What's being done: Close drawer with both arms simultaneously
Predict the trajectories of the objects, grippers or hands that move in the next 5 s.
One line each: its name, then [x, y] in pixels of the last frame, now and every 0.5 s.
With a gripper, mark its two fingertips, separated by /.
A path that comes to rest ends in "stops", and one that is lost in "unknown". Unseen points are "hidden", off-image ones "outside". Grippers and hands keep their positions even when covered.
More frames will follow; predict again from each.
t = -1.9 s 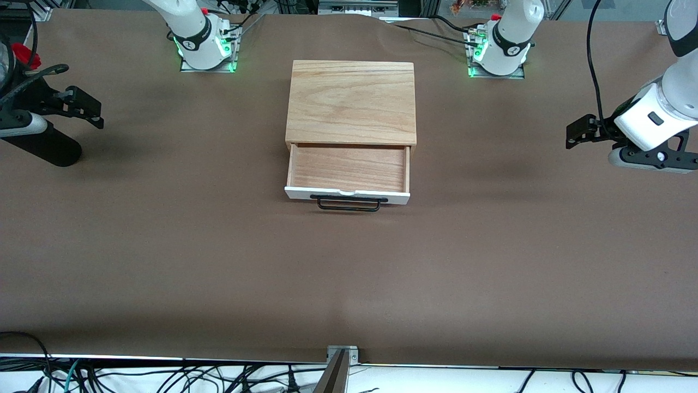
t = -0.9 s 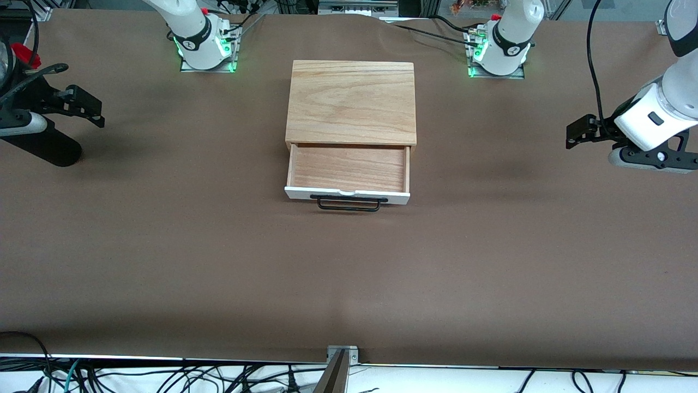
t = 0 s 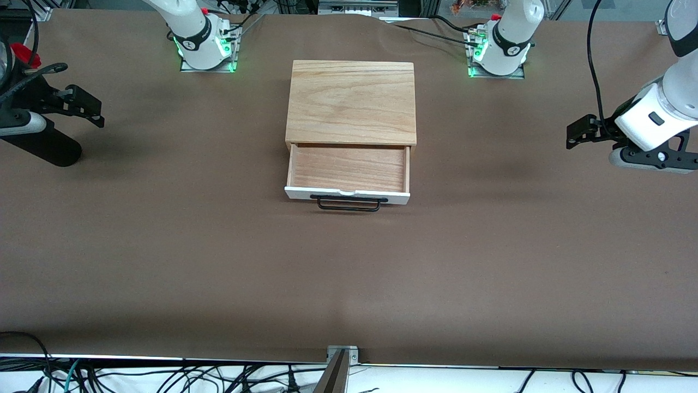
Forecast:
robot's left gripper: [568, 145]/[611, 150] [568, 145]/[611, 150] [568, 145]/[611, 150] [568, 145]/[611, 150] [565, 144]/[609, 150] [545, 149]/[586, 156] [491, 180]/[529, 186] [460, 204]/[494, 210] [425, 216]/[456, 222] [403, 210]/[433, 217] [397, 206]/[426, 214]
robot's right gripper: [55, 128]/[100, 124] [55, 128]/[100, 124] [55, 129]/[100, 124] [55, 129]/[100, 124] [55, 129]/[100, 125] [58, 130]/[103, 125] [127, 158]/[161, 147] [216, 211]/[244, 200] [267, 228]/[290, 220] [292, 214]/[314, 206] [291, 208]/[313, 201]

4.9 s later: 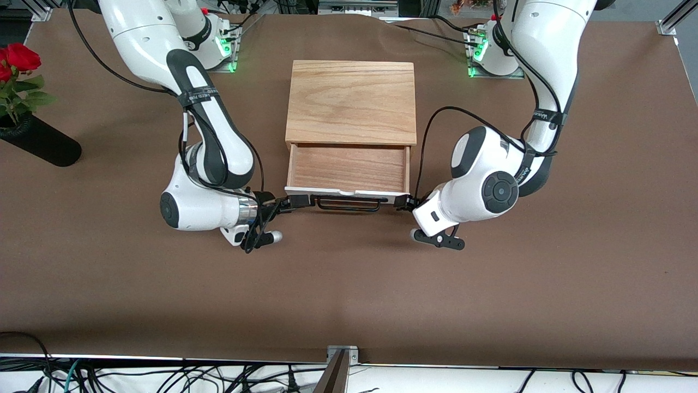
white-fronted wooden drawer: [349, 166] [349, 165] [349, 164] [349, 160] [350, 150] [350, 136] [350, 124] stops
robot's left gripper: [397, 207]/[427, 214] [393, 203]/[422, 211] [390, 200]/[419, 207] [390, 196]/[418, 203] [389, 187]/[417, 195] [394, 171]/[422, 179] [398, 159]/[426, 168] [399, 155]/[426, 164] [399, 155]/[426, 164] [406, 165]/[434, 173] [460, 203]/[491, 209]
robot's right gripper: [291, 209]/[313, 202] [291, 203]/[313, 196] [288, 201]/[310, 195] [288, 197]/[309, 190] [288, 190]/[308, 182] [291, 176]/[311, 167] [293, 159]/[312, 150] [290, 160]/[309, 151] [270, 181]/[291, 170] [227, 209]/[250, 197] [169, 219]/[202, 205]

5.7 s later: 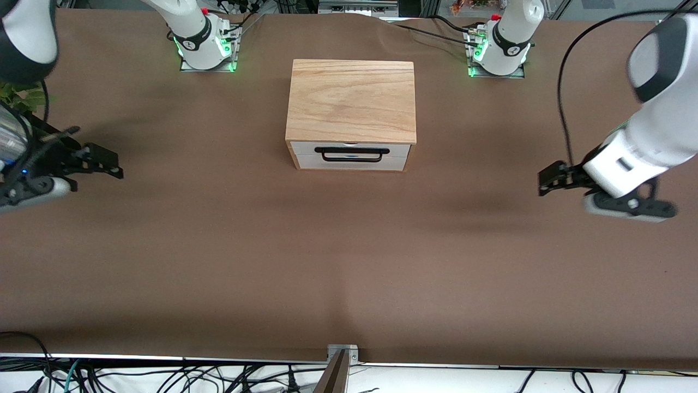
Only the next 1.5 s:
robot's left gripper: [540, 192]/[583, 198] [578, 160]/[623, 162] [563, 151]/[606, 155] [563, 150]/[606, 153]
robot's right gripper: [77, 186]/[119, 175] [64, 151]/[107, 145] [65, 143]/[108, 136] [66, 143]/[109, 136]

